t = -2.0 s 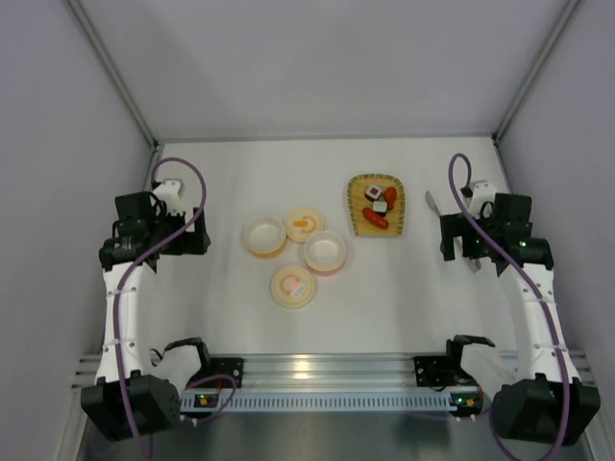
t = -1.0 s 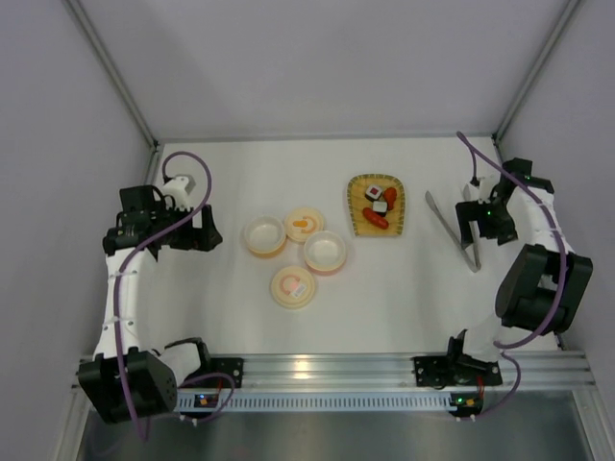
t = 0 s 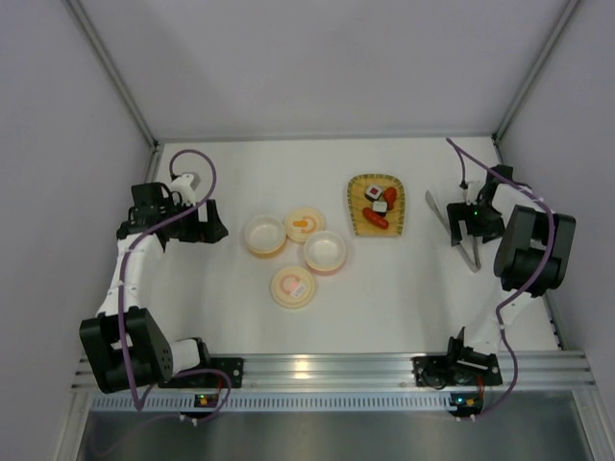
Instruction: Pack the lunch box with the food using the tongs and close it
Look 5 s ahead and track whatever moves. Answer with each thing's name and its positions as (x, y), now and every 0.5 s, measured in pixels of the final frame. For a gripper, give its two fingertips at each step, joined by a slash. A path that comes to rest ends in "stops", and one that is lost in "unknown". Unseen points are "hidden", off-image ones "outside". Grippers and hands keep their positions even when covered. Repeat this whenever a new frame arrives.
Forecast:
metal tongs: (458, 229) (461, 227) (463, 225) (464, 224) (461, 226) (462, 219) (463, 203) (449, 194) (413, 202) (412, 194) (412, 185)
robot's right gripper: (453, 245)/(482, 242) (453, 241)/(482, 238) (454, 237)/(480, 235) (453, 232)/(477, 231) (453, 236)/(467, 235) (454, 228)/(467, 227) (462, 210)/(477, 207) (435, 202)/(449, 195) (406, 211)/(418, 202) (408, 211)/(420, 203) (407, 195)/(418, 184)

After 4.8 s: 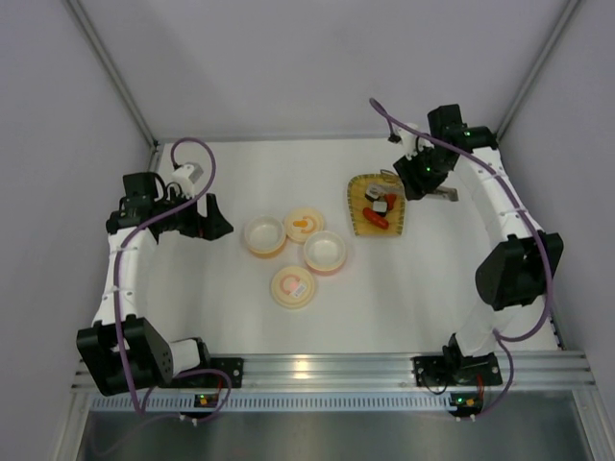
metal tongs: (412, 187) (411, 179) (407, 178) (404, 182) (404, 184) (404, 185) (405, 189) (404, 187) (393, 180) (335, 196) (313, 214)
sushi roll with red centre: (373, 192) (373, 192) (373, 192) (373, 192) (373, 192) (373, 192) (373, 192) (373, 191) (362, 186) (295, 206) (278, 227)
robot's left gripper: (208, 221)/(232, 227) (208, 223)/(232, 229) (210, 225)/(233, 230) (210, 224)/(233, 229) (211, 225)/(234, 230) (211, 225)/(234, 229) (211, 223)/(234, 228) (211, 223)/(234, 228) (211, 223)/(234, 226) (197, 216)/(217, 210) (195, 216)/(213, 210)
robot's right gripper: (408, 198)/(419, 189) (406, 189)/(416, 178) (403, 189)/(412, 178) (401, 193)/(411, 182) (402, 196)/(412, 185) (403, 195)/(411, 185) (403, 199)/(412, 189) (406, 199)/(411, 192) (395, 187)/(401, 181) (337, 204)/(340, 195) (310, 229)/(312, 220)

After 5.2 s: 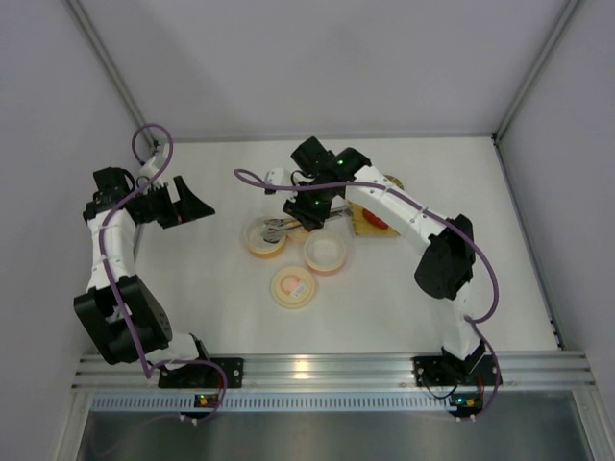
metal tongs: (304, 222) (300, 220) (300, 221) (301, 224) (305, 217) (328, 186) (406, 180) (425, 185) (423, 194) (420, 206) (418, 210)
robot's right gripper: (307, 229)/(310, 220) (302, 225)/(305, 216) (302, 227)/(304, 218) (303, 231)/(306, 220) (303, 231)/(306, 218) (323, 198)/(330, 187) (410, 191)/(418, 183) (426, 193)/(431, 182) (423, 204)/(429, 194) (418, 218)/(425, 210) (415, 219)/(423, 212)

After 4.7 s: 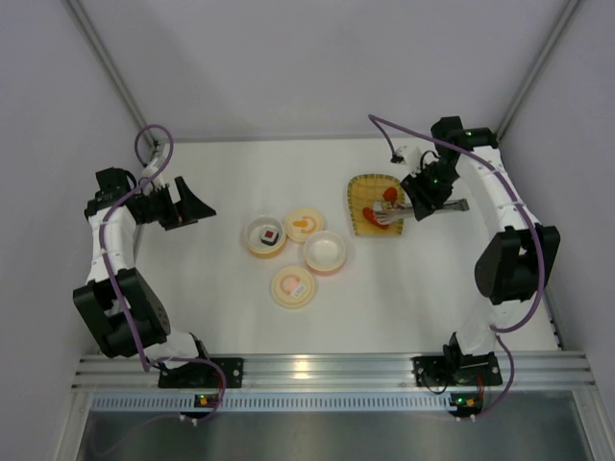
metal tongs: (420, 209) (415, 211) (413, 211) (411, 216) (401, 214) (380, 234) (370, 236) (371, 241) (371, 238) (376, 218) (400, 200)
red sausage: (376, 218) (376, 218) (376, 218) (373, 219) (355, 213) (328, 238) (321, 239) (324, 245) (325, 250) stops
robot's right gripper: (418, 219)/(425, 211) (413, 221)/(421, 213) (412, 221)/(420, 213) (410, 224)/(415, 219) (404, 219)/(408, 214) (374, 247)/(376, 241) (370, 244)/(373, 238) (371, 251)/(374, 245) (370, 253)/(376, 241) (365, 238)/(371, 227) (405, 208)/(416, 200)

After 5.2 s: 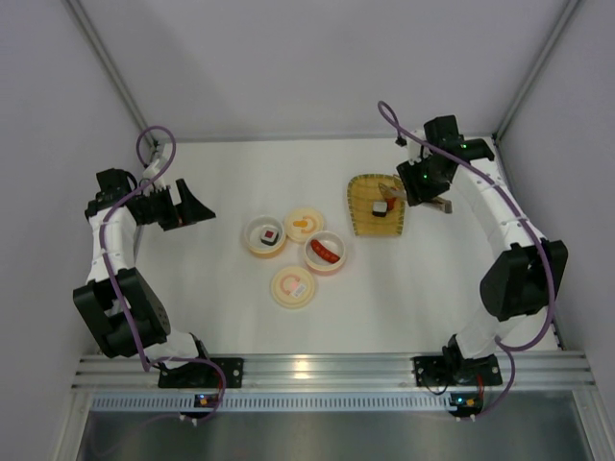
metal tongs: (414, 195) (408, 201) (405, 208) (402, 215) (402, 214) (400, 209) (395, 205) (362, 203) (312, 216) (299, 219) (294, 220)
sushi roll with pale green centre: (380, 208) (380, 208) (380, 208) (380, 208) (378, 209) (373, 211) (366, 206) (327, 204) (275, 221) (264, 227) (262, 228)
robot's right gripper: (411, 204)/(424, 197) (403, 211)/(416, 205) (400, 215)/(414, 209) (397, 224)/(411, 219) (400, 223)/(409, 220) (395, 215)/(403, 211) (394, 212)/(402, 209) (349, 214)/(355, 208) (307, 225)/(312, 218) (295, 227)/(300, 220) (294, 229)/(300, 222)

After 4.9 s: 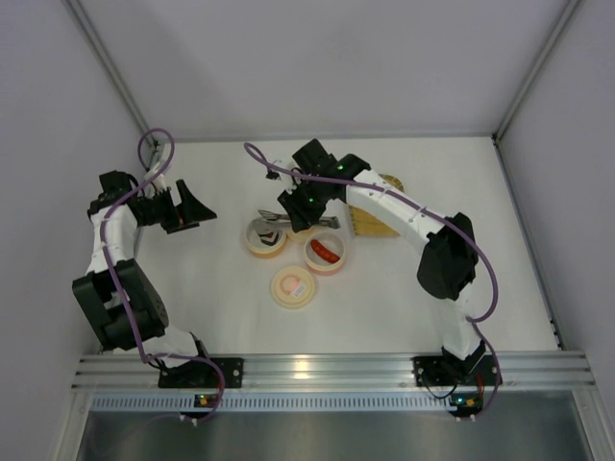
metal tongs: (295, 221) (291, 218) (292, 219) (299, 226) (298, 228) (295, 229) (294, 229) (297, 229) (300, 229) (304, 222) (328, 208)
robot's right gripper: (295, 230)/(300, 223) (291, 229)/(299, 219) (291, 229)/(298, 221) (298, 236)/(307, 225) (298, 239)/(306, 228) (296, 241)/(302, 232) (292, 241)/(297, 234) (298, 237)/(304, 230) (300, 239)/(308, 229) (304, 231)/(311, 223) (328, 215)/(336, 209)

